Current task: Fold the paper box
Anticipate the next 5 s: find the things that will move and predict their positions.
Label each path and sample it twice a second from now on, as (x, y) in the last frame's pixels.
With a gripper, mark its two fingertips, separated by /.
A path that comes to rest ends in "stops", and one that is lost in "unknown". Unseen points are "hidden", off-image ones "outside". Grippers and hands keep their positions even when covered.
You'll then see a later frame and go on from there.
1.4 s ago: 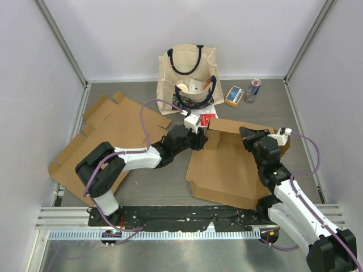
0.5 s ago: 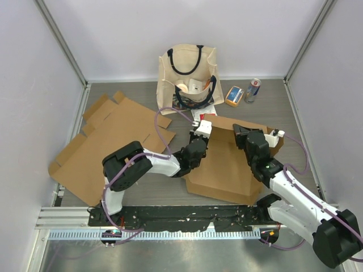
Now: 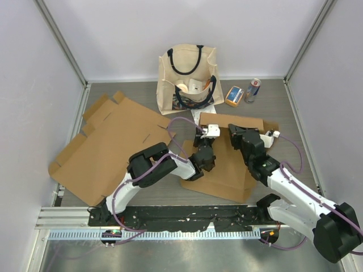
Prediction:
brown cardboard box: (226, 155) (221, 158) (216, 160) (214, 161) (213, 159) (213, 152) (213, 149) (213, 147) (214, 146) (214, 149) (215, 149)
robot's left gripper: (198, 126)/(198, 126) (183, 132)/(184, 133) (182, 136)/(182, 136) (181, 137)/(181, 137) (178, 136)/(178, 136) (175, 126)/(176, 126) (173, 124)/(173, 124) (173, 123)/(173, 123) (174, 122)/(174, 122) (177, 123)/(178, 123) (178, 124)/(178, 124)
robot's right gripper: (229, 125)/(230, 129) (235, 126)/(251, 133) (232, 125)/(247, 129) (234, 125)/(237, 128) (252, 131)/(262, 136) (255, 134)/(258, 136) (247, 128)/(256, 134) (244, 133)/(253, 140) (247, 129)/(250, 132) (236, 126)/(241, 129) (245, 126)/(257, 132)

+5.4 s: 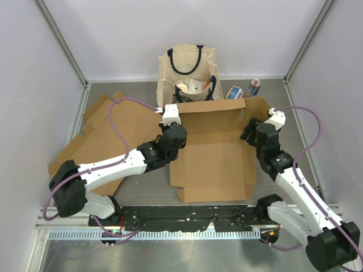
brown cardboard box: (216, 149) (213, 149) (209, 157) (207, 161) (208, 161) (210, 159) stops
robot's left gripper: (178, 123)/(178, 123) (178, 124)/(178, 123) (177, 126)/(178, 126) (176, 134)/(177, 134) (176, 134)/(176, 134) (177, 135)/(177, 135) stops
robot's right gripper: (246, 129)/(260, 134) (237, 125)/(243, 128) (227, 139)/(233, 141) (225, 147)/(233, 150) (234, 145)/(244, 151) (244, 164)/(246, 166) (245, 156)/(249, 160) (242, 146)/(249, 152) (244, 143)/(249, 146) (240, 144)/(242, 145) (245, 133)/(255, 138)

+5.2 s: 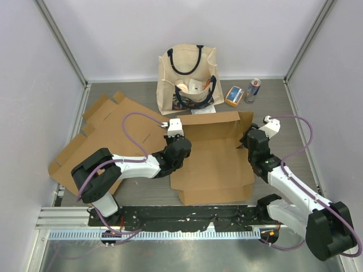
brown cardboard box: (212, 158) (213, 155) (212, 157) (211, 158) (211, 158) (210, 159) (210, 160) (207, 161) (205, 162) (208, 160) (210, 160)
robot's right gripper: (246, 133)/(255, 137) (243, 136)/(244, 136) (233, 141)/(235, 141) (233, 124)/(246, 127) (270, 117)/(281, 124) (244, 124)/(253, 127) (242, 134)/(253, 136) (237, 137)/(248, 138) (236, 142)/(249, 142) (229, 146)/(242, 144) (233, 136)/(247, 136)

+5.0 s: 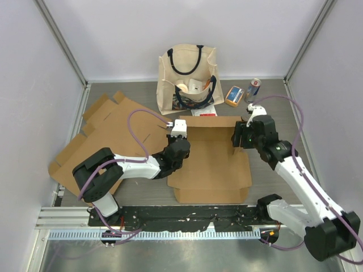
brown cardboard box: (210, 160) (210, 160) (211, 159) (213, 155) (214, 153) (212, 156) (210, 160) (210, 160) (210, 160) (208, 160) (204, 160)
robot's right gripper: (232, 138)/(245, 138) (251, 129)/(267, 129) (239, 139)/(251, 137) (235, 132)/(241, 131) (229, 128)/(229, 128) (243, 125)/(247, 125) (252, 124)/(266, 127) (262, 122)/(280, 130) (242, 110)/(258, 114) (234, 125)/(241, 129) (230, 119)/(236, 126)

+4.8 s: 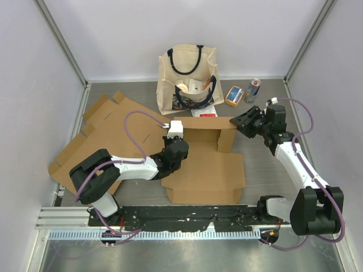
brown cardboard box: (204, 160) (205, 159) (205, 159) (205, 158) (206, 157) (207, 154) stops
robot's right gripper: (231, 121)/(235, 127) (233, 119)/(243, 128) (260, 129)/(276, 136) (238, 146)/(253, 142) (232, 137)/(240, 133) (228, 132)/(235, 129) (225, 129)/(237, 123) (228, 123)/(229, 122) (222, 128)/(230, 124) (226, 122)/(228, 121) (222, 125)/(230, 121)

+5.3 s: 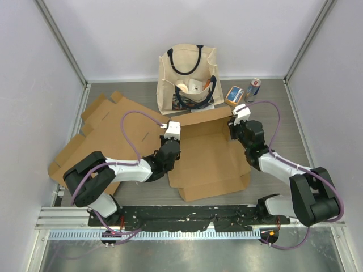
brown cardboard box: (208, 154) (209, 155) (209, 155) (209, 157) (209, 159) (209, 161) (209, 161) (208, 160) (207, 157) (205, 150) (204, 150)
robot's left gripper: (174, 135)/(175, 135) (175, 135)/(176, 135) (175, 137)/(176, 137) (176, 136)/(177, 136) (176, 137)/(176, 137) (176, 137)/(176, 137) (175, 136)/(176, 136) (175, 134)/(175, 134) (175, 133)/(176, 133) (164, 147)/(178, 147) (160, 163)/(175, 158)
robot's right gripper: (228, 123)/(229, 123) (222, 124)/(231, 121) (229, 121)/(229, 121) (227, 124)/(231, 123) (227, 122)/(236, 122) (225, 139)/(244, 141) (245, 149)/(259, 159) (238, 155)/(252, 165) (236, 154)/(245, 161) (238, 157)/(238, 158) (238, 156)/(238, 157)

